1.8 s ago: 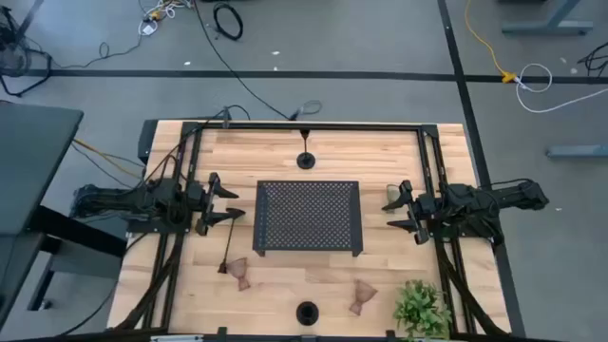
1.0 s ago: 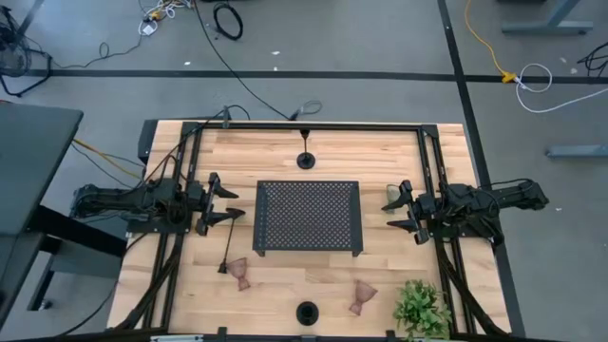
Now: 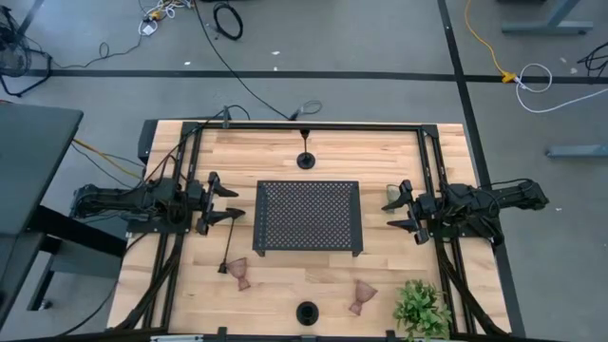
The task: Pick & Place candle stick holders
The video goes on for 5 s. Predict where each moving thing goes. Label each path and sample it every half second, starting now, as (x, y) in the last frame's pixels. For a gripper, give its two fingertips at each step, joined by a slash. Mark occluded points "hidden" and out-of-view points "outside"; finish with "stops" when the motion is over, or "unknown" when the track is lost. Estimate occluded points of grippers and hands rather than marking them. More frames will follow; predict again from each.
robot's right gripper: (385, 223)/(381, 209) (389, 201)/(387, 188) (387, 204)/(383, 193) (362, 210)/(361, 199) (374, 195)/(380, 183) (399, 207)/(404, 201) (403, 208)/(409, 204) (391, 203)/(404, 200) (383, 205)/(397, 206) (387, 204)/(399, 205) (390, 207)/(397, 207)

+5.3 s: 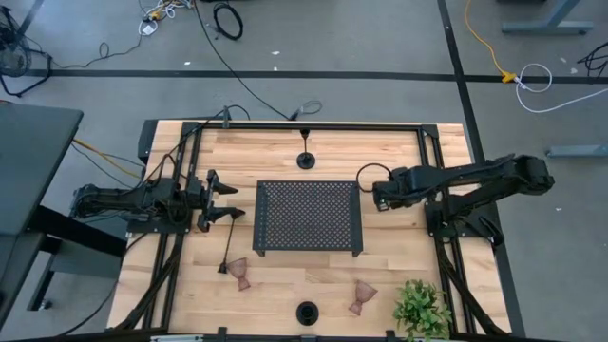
robot's left gripper: (239, 192)/(237, 208) (238, 191)/(236, 207) (241, 191)/(239, 207) (257, 181)/(257, 199) (287, 181)/(286, 200) (306, 194)/(303, 213) (312, 196)/(307, 216) (317, 191)/(311, 217) (324, 197)/(318, 221) (324, 195)/(319, 217) (323, 194)/(318, 216)
robot's right gripper: (397, 199)/(404, 197) (387, 183)/(392, 178) (349, 194)/(352, 187) (341, 198)/(344, 190) (339, 209)/(341, 201) (337, 215)/(339, 206) (335, 214)/(337, 206) (332, 215)/(334, 207) stops

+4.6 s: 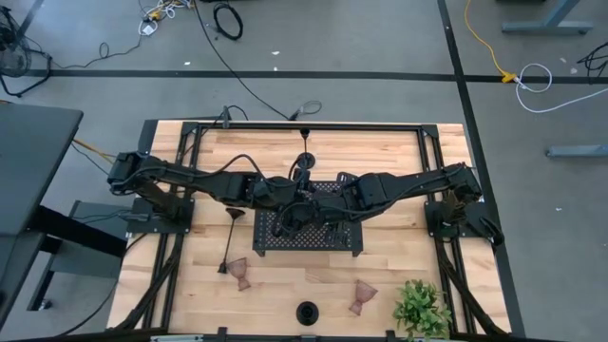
green glass candle holder: (333, 229) (333, 229) (331, 228) (330, 226) (284, 177) (272, 180) (259, 184) (251, 187) (250, 189) stops
pink glass candle holder: (362, 296) (362, 296) (362, 296) (362, 296) (362, 296) (359, 295) (355, 293) (350, 292) (341, 292) (332, 291) (332, 291)
robot's left gripper: (323, 194)/(319, 216) (323, 194)/(318, 216) (320, 191)/(317, 213) (315, 186)/(313, 208) (285, 163)/(287, 186) (261, 164)/(263, 187) (248, 169)/(248, 190) (243, 171)/(241, 191) (243, 174)/(239, 196) stops
robot's right gripper: (330, 215)/(332, 207) (329, 215)/(332, 205) (328, 214)/(331, 204) (330, 214)/(333, 204) (350, 204)/(353, 195) (349, 198)/(352, 190) (349, 194)/(352, 187) (342, 193)/(344, 186) (320, 192)/(324, 186) (284, 216)/(287, 208) (279, 213)/(279, 205)

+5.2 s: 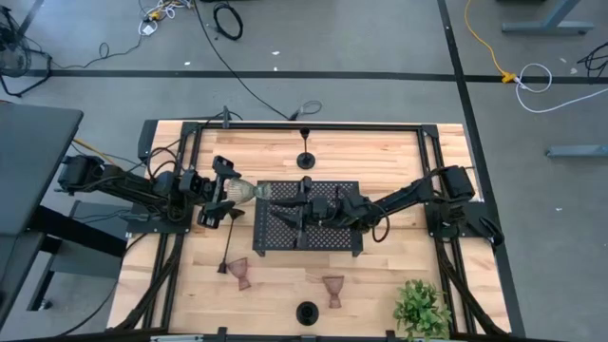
green glass candle holder: (248, 191) (249, 191) (252, 192) (256, 193) (259, 195) (266, 195) (272, 196) (285, 194) (298, 193) (306, 192) (307, 193)
pink glass candle holder: (333, 291) (342, 291) (345, 291) (348, 292) (351, 293) (345, 292) (338, 291) (337, 291) (337, 291) (343, 291) (350, 292)
robot's left gripper: (241, 175)/(235, 200) (242, 177)/(236, 201) (249, 180)/(243, 204) (251, 181)/(245, 206) (254, 180)/(250, 204) (254, 181)/(249, 205) (257, 180)/(253, 203) (250, 191)/(245, 209) (248, 197)/(242, 213) stops
robot's right gripper: (270, 211)/(271, 203) (257, 206)/(257, 196) (259, 194)/(260, 185) (259, 203)/(259, 191) (250, 200)/(251, 183) (248, 197)/(250, 185) (256, 193)/(259, 182) (272, 192)/(276, 182) (285, 189)/(290, 180) (293, 189)/(298, 181) (292, 191)/(296, 184)

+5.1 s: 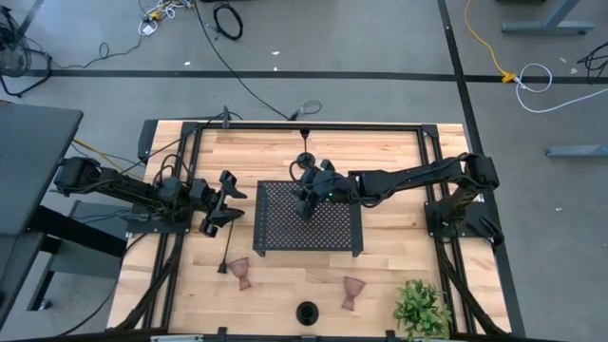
robot's left gripper: (248, 197)/(242, 213) (248, 197)/(243, 213) (248, 197)/(242, 213) (248, 197)/(242, 213) (247, 196)/(242, 212) (248, 196)/(242, 213) (248, 196)/(242, 212) (248, 196)/(242, 212) (248, 196)/(242, 212) (248, 192)/(243, 208) (249, 185)/(246, 201)
robot's right gripper: (293, 191)/(298, 183) (294, 193)/(299, 183) (294, 194)/(301, 182) (295, 191)/(302, 177) (298, 186)/(306, 170) (317, 204)/(322, 187) (328, 248)/(330, 229) (329, 267)/(331, 248) (337, 277)/(339, 258) (347, 309)/(345, 293) (339, 318)/(334, 307)

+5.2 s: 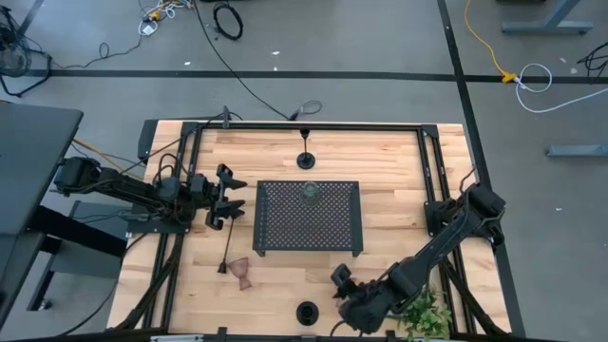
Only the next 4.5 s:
pink glass candle holder: (344, 291) (344, 291) (348, 292) (351, 292) (350, 289) (351, 285) (355, 264) (359, 243) (357, 220) (353, 195)
robot's right gripper: (342, 305)/(335, 297) (346, 293)/(338, 289) (354, 303)/(341, 297) (352, 298)/(342, 294) (348, 295)/(343, 293) (346, 296)/(343, 291) (342, 288)/(340, 283) (344, 256)/(345, 249) (350, 210)/(354, 205) (356, 184)/(361, 180)

